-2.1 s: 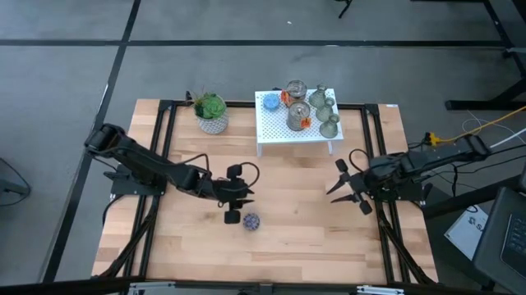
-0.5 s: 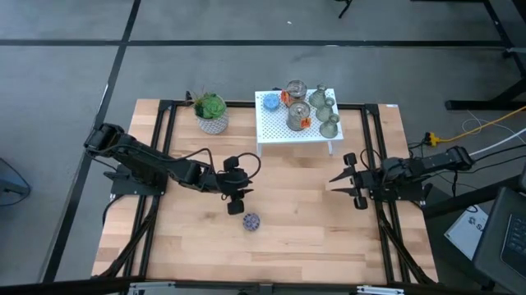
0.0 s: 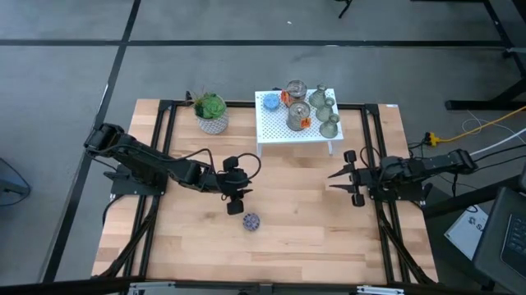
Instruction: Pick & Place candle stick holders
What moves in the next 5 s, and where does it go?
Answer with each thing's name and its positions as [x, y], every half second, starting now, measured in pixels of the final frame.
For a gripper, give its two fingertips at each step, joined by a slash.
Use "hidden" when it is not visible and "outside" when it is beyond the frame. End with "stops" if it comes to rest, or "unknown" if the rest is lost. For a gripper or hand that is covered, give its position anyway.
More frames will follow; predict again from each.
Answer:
robot's left gripper: [251, 183]/[252, 190] [250, 180]/[251, 191] [248, 176]/[250, 190] [248, 176]/[250, 190] [245, 177]/[247, 191] [235, 181]/[237, 195] [234, 179]/[238, 197] [235, 185]/[240, 202] stops

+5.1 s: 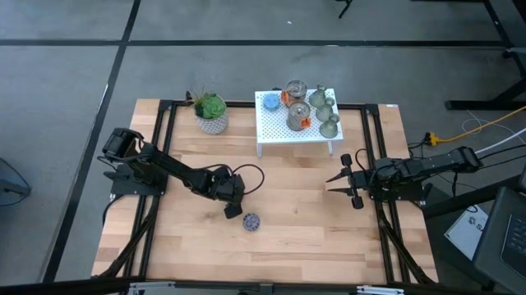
pink candle tin: hidden hidden [253, 184] [264, 181] [271, 178] [277, 177] [279, 176] [280, 155] [278, 141] [274, 128] [272, 120]
robot's left gripper: [235, 186]/[240, 200] [239, 185]/[244, 199] [250, 178]/[254, 192] [264, 172]/[267, 189] [272, 170]/[273, 187] [279, 168]/[279, 186] [280, 167]/[280, 185] [281, 149]/[283, 167] [275, 119]/[282, 134] [269, 116]/[276, 129] [269, 113]/[276, 127]

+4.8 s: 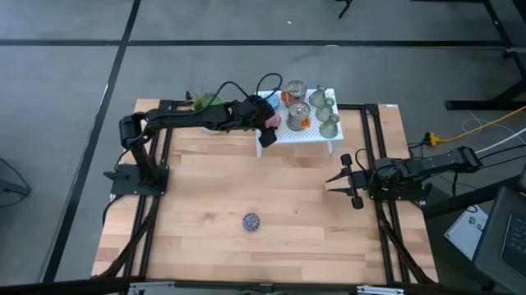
robot's left gripper: [270, 115]/[277, 128] [268, 111]/[275, 125] [271, 110]/[277, 127] [271, 106]/[277, 124] [275, 116]/[280, 135] [283, 142]/[283, 162] [277, 170]/[274, 191] [258, 193]/[257, 213] [245, 191]/[248, 212] [246, 194]/[248, 216] [245, 200]/[247, 222]

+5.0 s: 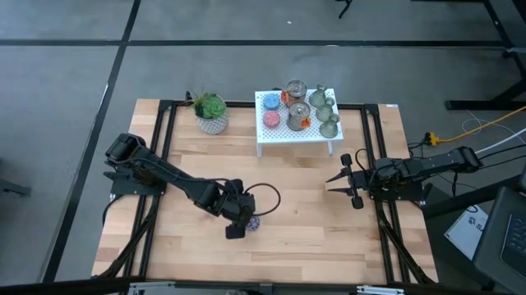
robot's left gripper: [246, 200]/[247, 222] [252, 205]/[253, 227] [251, 209]/[250, 232] [253, 213]/[252, 236] [252, 217]/[251, 240] [252, 218]/[251, 241] [254, 216]/[253, 238] [254, 213]/[255, 234] [252, 215]/[253, 236] stops

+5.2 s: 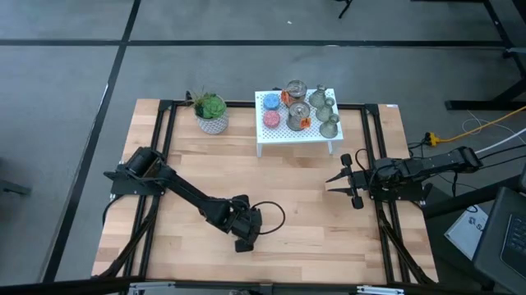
purple patterned candle tin: hidden hidden [258, 194] [260, 174] [263, 156] [266, 143] [274, 140] [273, 140] [272, 134] [272, 131] [274, 130]
robot's left gripper: [252, 216]/[254, 232] [255, 208]/[257, 225] [262, 181]/[264, 198] [265, 159]/[268, 175] [264, 148]/[267, 164] [267, 135]/[273, 150] [275, 132]/[282, 146] [274, 133]/[280, 148] [270, 128]/[277, 142] [271, 123]/[278, 137] [272, 123]/[280, 137]

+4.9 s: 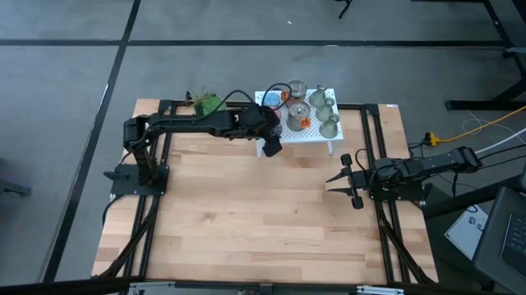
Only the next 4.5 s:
robot's left gripper: [272, 123]/[280, 137] [272, 125]/[280, 138] [275, 125]/[282, 139] [273, 123]/[281, 140] [262, 129]/[269, 148] [253, 137]/[258, 156] [253, 147]/[257, 167] [247, 162]/[247, 182] [230, 157]/[230, 176] [223, 157]/[222, 176]

